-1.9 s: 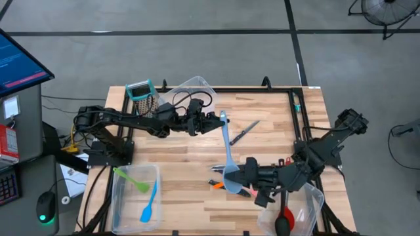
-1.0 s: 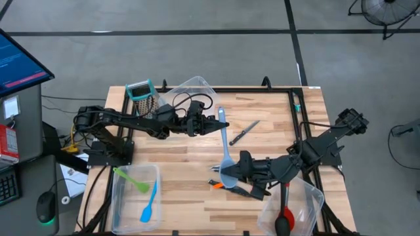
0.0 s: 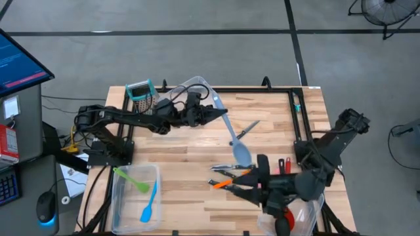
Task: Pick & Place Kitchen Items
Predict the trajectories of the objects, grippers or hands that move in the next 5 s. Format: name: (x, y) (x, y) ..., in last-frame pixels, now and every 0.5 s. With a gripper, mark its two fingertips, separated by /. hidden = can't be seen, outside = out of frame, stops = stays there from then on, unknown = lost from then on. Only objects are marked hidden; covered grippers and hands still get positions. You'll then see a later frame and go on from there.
light blue serving spoon: (233, 133) (228, 144) (227, 147) (226, 149) (227, 150) (231, 146) (235, 143) (249, 149) (277, 172) (290, 184) (291, 197)
robot's left gripper: (226, 112)/(226, 112) (227, 130)/(227, 131) (227, 139)/(227, 139) (227, 142)/(227, 143) (227, 142)/(227, 142) (228, 141)/(227, 142) (228, 140)/(227, 144) (224, 141)/(218, 150) (208, 151)/(200, 159) (178, 162)/(169, 168) (161, 170)/(153, 174)
robot's right gripper: (233, 192)/(231, 181) (240, 141)/(247, 127) (222, 138)/(226, 126) (221, 137)/(227, 123) (211, 139)/(216, 126) (214, 134)/(215, 132) (214, 132)/(215, 130) (246, 126)/(247, 124) (275, 147)/(276, 145) (283, 160)/(284, 158) (275, 173)/(275, 171)

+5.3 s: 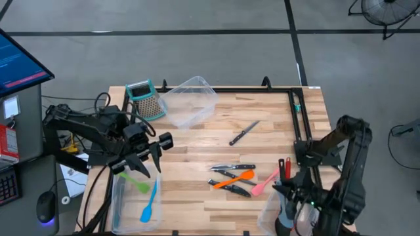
black-handled steel knife: (233, 167) (233, 167) (233, 167) (233, 167) (233, 167) (233, 167) (233, 167) (233, 167) (233, 168) (227, 162) (215, 144)
robot's left gripper: (160, 172)/(152, 176) (160, 171)/(153, 175) (160, 171)/(153, 175) (162, 171)/(155, 175) (179, 170)/(175, 174) (185, 161)/(184, 163) (171, 163)/(170, 164) (146, 153)/(146, 153) (146, 153)/(146, 154) (146, 154)/(146, 154) (140, 149)/(140, 150)
robot's right gripper: (272, 185)/(273, 183) (274, 188)/(275, 186) (271, 186)/(274, 181) (265, 186)/(270, 174) (244, 186)/(248, 171) (240, 166)/(246, 154) (238, 167)/(241, 156) (238, 165)/(241, 155) (240, 170)/(241, 160) (240, 166)/(240, 163) (222, 150)/(223, 147)

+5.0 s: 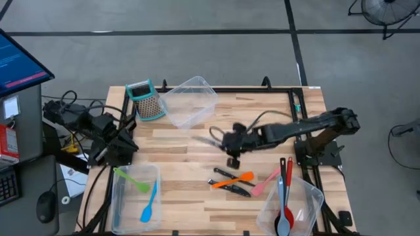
black-handled steel knife: (215, 144) (200, 102) hidden hidden hidden hidden hidden (205, 106) stops
robot's right gripper: (222, 150)/(223, 147) (210, 102)/(211, 99) (209, 93)/(209, 90) (208, 96)/(208, 93) (208, 97)/(208, 92) (204, 100)/(204, 90) (232, 105)/(235, 95) (235, 133)/(236, 124) (232, 144)/(230, 135) (235, 146)/(233, 138) (230, 142)/(229, 140)

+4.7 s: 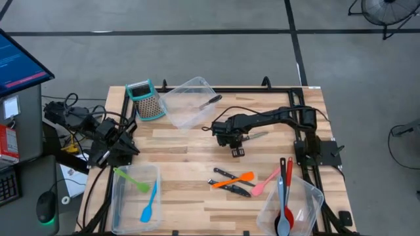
black-handled steel knife: (205, 106) (205, 106) (205, 106) (205, 106) (205, 106) (205, 106) (205, 106) (205, 106) (205, 106) (206, 104) (206, 97)
slim steak knife: (250, 138) (241, 139) (204, 113) (185, 92) (185, 99) (189, 112) (187, 117) (186, 118) (186, 118) (188, 118) (194, 116)
robot's right gripper: (235, 143)/(234, 141) (223, 139)/(223, 138) (200, 108)/(200, 106) (186, 84)/(187, 82) (183, 90)/(184, 88) (182, 92)/(185, 87) (191, 92)/(197, 83) (211, 94)/(219, 89) (211, 98)/(221, 94) (211, 100)/(220, 97) (212, 98)/(215, 97)

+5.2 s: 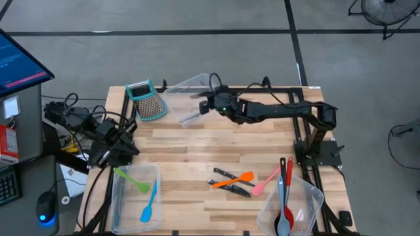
black-handled steel knife: (207, 94) (194, 98) (194, 109) (192, 107) stops
orange spatula: (234, 180) (234, 180) (234, 180) (234, 180) (234, 180) (234, 180) (234, 180) (235, 180) (229, 175) (213, 162) (198, 159)
robot's left gripper: (141, 153)/(141, 153) (141, 153)/(140, 153) (141, 153)/(140, 153) (141, 153)/(140, 153) (140, 153)/(140, 153) (140, 153)/(140, 153) (140, 153)/(140, 153) (142, 154)/(142, 154) (142, 154)/(141, 154) (153, 150)/(153, 150) (181, 157)/(178, 168)
robot's right gripper: (206, 93)/(208, 92) (198, 95)/(200, 95) (194, 101)/(198, 100) (210, 90)/(219, 84) (233, 147)/(239, 135) (224, 187)/(224, 174) (222, 187)/(221, 175) (224, 184)/(223, 179) (219, 180)/(219, 178) (204, 159)/(203, 157) (194, 158)/(194, 156)

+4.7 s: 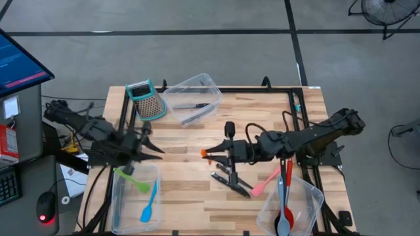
orange spatula: (206, 157) (193, 161) (191, 161) (191, 160) (190, 158) (164, 174) (157, 178) (151, 183) (144, 187) (146, 191) (147, 193)
robot's left gripper: (164, 153)/(162, 157) (190, 152)/(186, 167) (200, 153)/(195, 168) (200, 160)/(200, 162) (198, 160)/(198, 160) (168, 179)/(168, 179) (150, 192)/(150, 192) (146, 195)/(146, 195) (147, 191)/(147, 191) (146, 190)/(146, 191) (139, 196)/(137, 204)
robot's right gripper: (202, 155)/(202, 153) (189, 160)/(189, 158) (188, 161)/(188, 159) (188, 161)/(188, 159) (194, 159)/(194, 152) (216, 165)/(216, 150) (213, 171)/(213, 159) (211, 172)/(210, 161) (211, 172)/(210, 161) (211, 170)/(211, 159) (215, 162)/(218, 148)

